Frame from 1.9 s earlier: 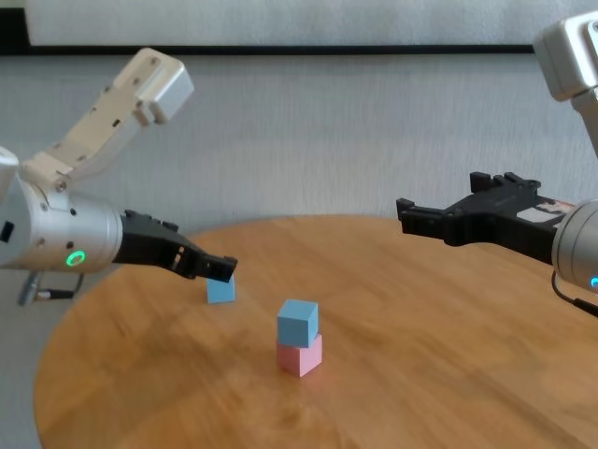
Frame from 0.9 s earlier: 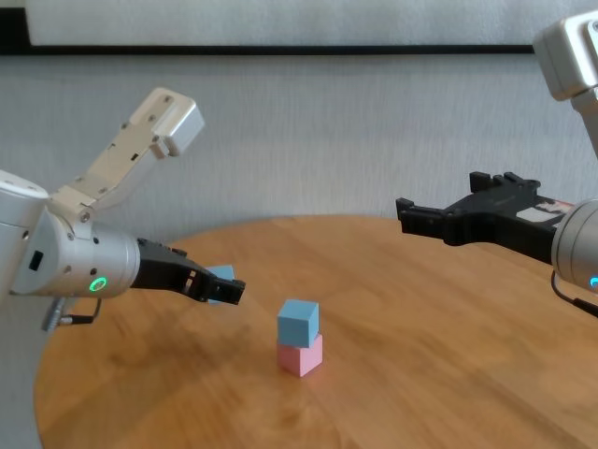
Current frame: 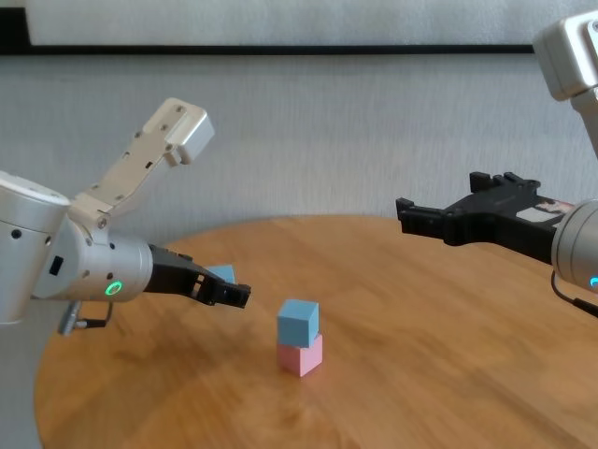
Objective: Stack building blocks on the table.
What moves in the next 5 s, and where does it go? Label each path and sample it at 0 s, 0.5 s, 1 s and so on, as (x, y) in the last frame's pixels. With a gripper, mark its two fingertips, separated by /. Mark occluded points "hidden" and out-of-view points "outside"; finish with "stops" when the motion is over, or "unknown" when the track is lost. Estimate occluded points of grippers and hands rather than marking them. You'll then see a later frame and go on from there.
robot's left gripper: (184, 259)/(239, 286) (187, 263)/(243, 288) (187, 270)/(244, 294) (193, 271)/(250, 293) (194, 271)/(251, 292) (194, 272)/(251, 293) (194, 273)/(251, 293) (193, 271)/(250, 291) (197, 273)/(253, 293) stops

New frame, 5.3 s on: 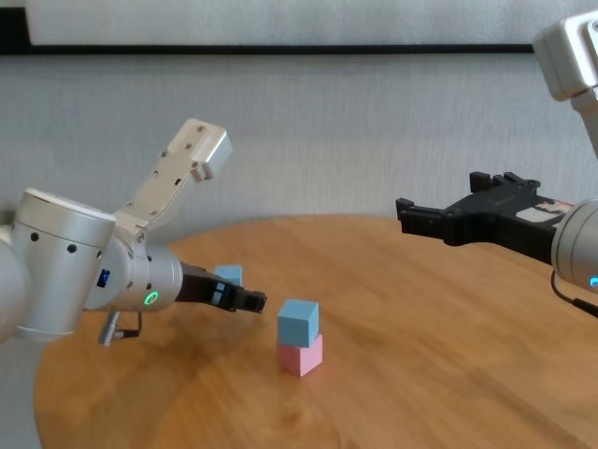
light blue cube: (228, 283) (228, 283) (228, 283) (228, 283) (228, 283) (228, 283) (228, 283) (228, 283) (226, 283) (219, 277) (208, 244)
robot's left gripper: (196, 268)/(251, 290) (190, 262)/(244, 285) (190, 265)/(244, 287) (192, 267)/(245, 289) (195, 266)/(248, 287) (198, 266)/(252, 287) (199, 266)/(251, 287) (204, 268)/(247, 284) (208, 270)/(239, 282) (201, 263)/(230, 274) (188, 229)/(217, 242)

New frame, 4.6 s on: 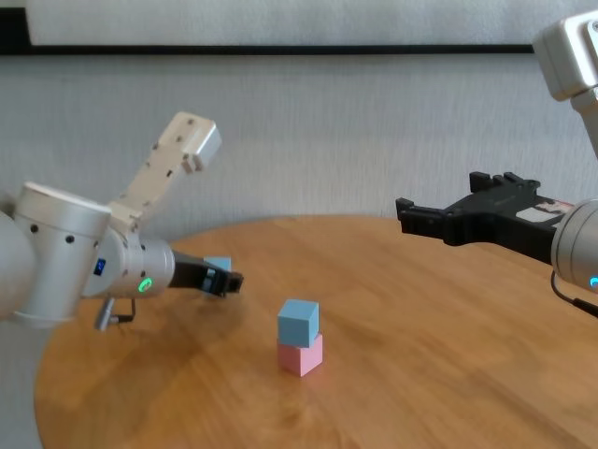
light blue cube: (217, 276) (206, 236) (200, 226) (204, 221) (235, 225) (267, 238) (280, 266) (299, 254) (302, 268) (292, 279) (290, 282)
robot's left gripper: (198, 258)/(227, 270) (185, 221)/(215, 235) (174, 200)/(206, 216) (184, 202)/(218, 219) (214, 209)/(250, 225) (247, 228)/(282, 245) (263, 245)/(296, 264) (280, 240)/(314, 259) (282, 249)/(316, 267) (274, 259)/(309, 277) (273, 266)/(308, 284)

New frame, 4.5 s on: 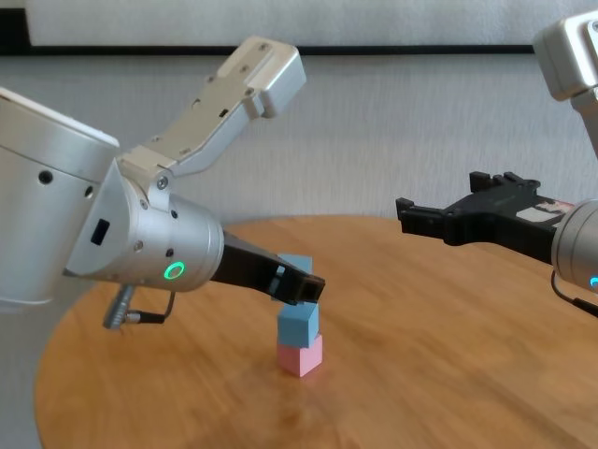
light blue cube: (292, 279) (290, 282) (289, 285) (289, 287) (294, 288) (296, 290) (296, 292) stops
robot's left gripper: (274, 259)/(309, 277) (273, 266)/(308, 284) (270, 269)/(305, 287) (270, 270)/(305, 288) (275, 273)/(309, 290) (275, 273)/(310, 291) (274, 272)/(311, 290) (262, 259)/(314, 285) (219, 206)/(282, 241) (139, 171)/(205, 208) (114, 171)/(181, 207)

